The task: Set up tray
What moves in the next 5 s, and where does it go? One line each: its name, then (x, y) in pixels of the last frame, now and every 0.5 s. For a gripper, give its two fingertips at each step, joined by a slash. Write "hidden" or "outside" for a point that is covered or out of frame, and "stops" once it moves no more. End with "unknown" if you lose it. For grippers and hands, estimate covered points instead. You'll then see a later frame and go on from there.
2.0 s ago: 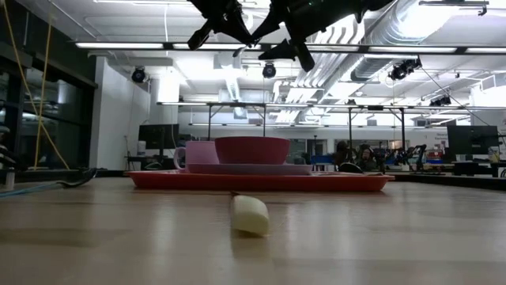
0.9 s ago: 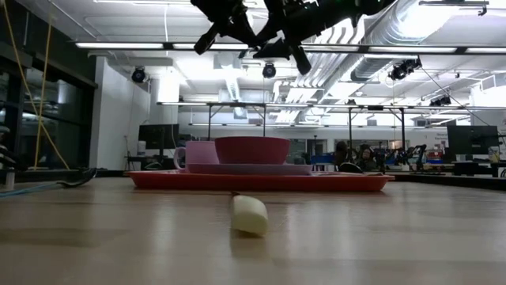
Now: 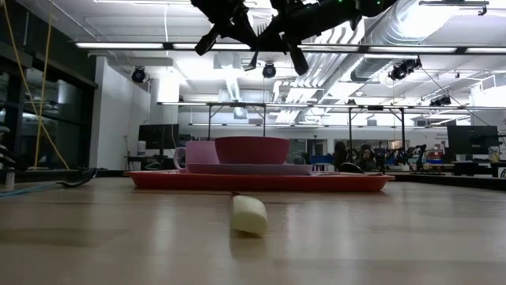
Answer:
blue-handled fork: (258, 47) (264, 67) (277, 78) (299, 77) (319, 95) (331, 122) (330, 138) (328, 147) (328, 152) (329, 153) (330, 156)
robot's left gripper: (258, 46)/(259, 45) (256, 44)/(261, 39) (245, 59)/(259, 44) (225, 73)/(241, 61) (195, 84)/(209, 81) (170, 87)/(182, 89) (154, 104)/(165, 109) (143, 114)/(154, 120) stops
robot's right gripper: (254, 58)/(254, 58) (260, 73)/(260, 73) (264, 71)/(264, 71) (285, 67)/(285, 67) (301, 94)/(301, 94) (315, 119)/(315, 119) (312, 125)/(312, 125) (311, 142)/(311, 142) (313, 150)/(313, 150) (314, 152)/(314, 153) (315, 153)/(316, 157)

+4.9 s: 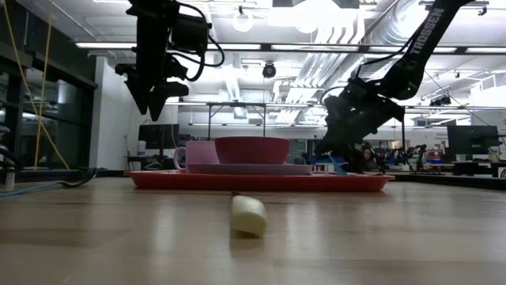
blue-handled fork: (330, 155) (330, 162) (333, 167) (335, 171) (335, 172) (336, 172) (336, 172) stops
paper napkin: (345, 174) (346, 174) (349, 174) (350, 174) (350, 174) (352, 174) (353, 174) stops
robot's left gripper: (144, 113)/(155, 120) (144, 113)/(155, 119) (147, 113)/(157, 120) (151, 113)/(161, 119) (151, 113)/(161, 119) (152, 113)/(162, 119) (152, 113)/(162, 119) (152, 113)/(162, 119) stops
robot's right gripper: (314, 152)/(316, 156) (315, 159)/(317, 163) (316, 167)/(318, 171) (320, 171)/(323, 176) (321, 171)/(326, 179) (325, 175)/(330, 182) (330, 176)/(335, 182) (331, 175)/(336, 181) (336, 169)/(342, 175) (346, 165)/(352, 170) (336, 152)/(341, 157)

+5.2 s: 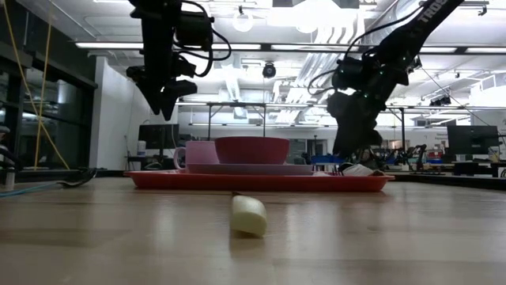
blue-handled fork: (340, 172) (340, 172) (340, 172) (339, 172) (338, 172) (335, 172) (332, 172) (327, 172) (325, 172) stops
robot's left gripper: (157, 113)/(168, 119) (157, 113)/(167, 119) (140, 118)/(151, 123) (150, 103)/(162, 100) (144, 108)/(155, 104) stops
robot's right gripper: (334, 153)/(338, 158) (329, 155)/(331, 157) (327, 166)/(330, 168) (323, 164)/(326, 165) (324, 178)/(327, 179) (317, 182)/(318, 183) (316, 181)/(317, 183) (315, 183)/(316, 185) (315, 182)/(316, 184) (309, 173)/(310, 174) (312, 174)/(314, 175)

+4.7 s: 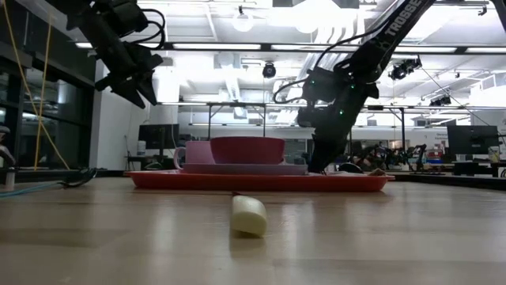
robot's left gripper: (144, 108)/(156, 104) (145, 108)/(156, 104) (145, 108)/(156, 104) (145, 108)/(157, 104) (146, 108)/(157, 104) (146, 108)/(157, 103) (146, 107)/(157, 103) (135, 114)/(147, 110) (99, 119)/(112, 114) (89, 84)/(99, 71) (92, 74)/(101, 57)
robot's right gripper: (309, 173)/(311, 174) (320, 166)/(321, 167) (326, 160)/(331, 163) (308, 158)/(314, 161) (303, 166)/(309, 169) (306, 169)/(312, 171) (291, 143)/(296, 145) (291, 105)/(295, 110) (289, 88)/(292, 94) (316, 37)/(319, 42) outside/(373, 3)

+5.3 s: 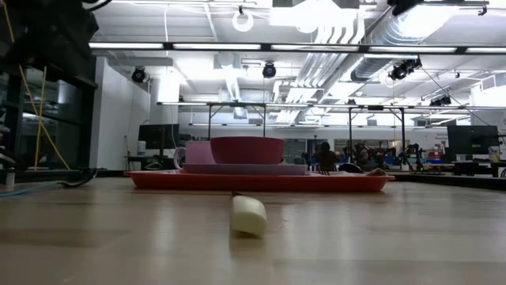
robot's left gripper: (76, 77)/(91, 60) (42, 102)/(68, 94) (44, 140)/(70, 143) (70, 145)/(90, 150) (84, 149)/(93, 151) (89, 151)/(92, 148) (88, 158)/(91, 153) (82, 167)/(84, 162) (83, 167)/(85, 160) (76, 175)/(79, 169) (94, 179)/(97, 174)
robot's right gripper: (389, 6)/(393, 12) (387, 18)/(390, 28) (386, 15)/(388, 26) (387, 16)/(388, 27) (389, 16)/(390, 27) (387, 10)/(388, 22) (385, 6)/(386, 19) (386, 1)/(386, 16) stops

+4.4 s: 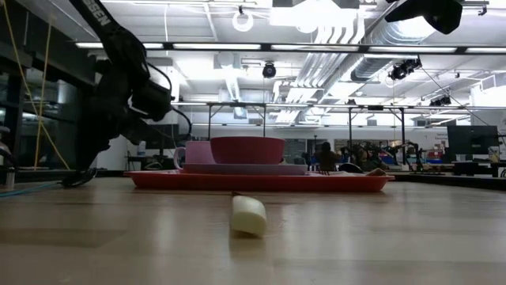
blue-handled spoon: (47, 185) (50, 185) (52, 185) (51, 176) (49, 161) (115, 97) (210, 48) (271, 41) (290, 51) (295, 58) (299, 59)
robot's left gripper: (78, 173)/(80, 167) (85, 177)/(88, 171) (86, 177)/(87, 172) (95, 174)/(95, 174) (90, 166)/(91, 166) (146, 105)/(146, 105) (218, 36)/(218, 36) (241, 34)/(241, 34) (253, 38)/(253, 38) (259, 45)/(259, 45) (263, 43)/(263, 43)
robot's right gripper: (387, 1)/(387, 15) (387, 1)/(387, 15) outside/(386, 13) outside/(385, 11) outside/(383, 5) outside outside (303, 10)/(305, 20) (297, 37)/(300, 43) (295, 40)/(300, 48) (286, 64)/(293, 72)

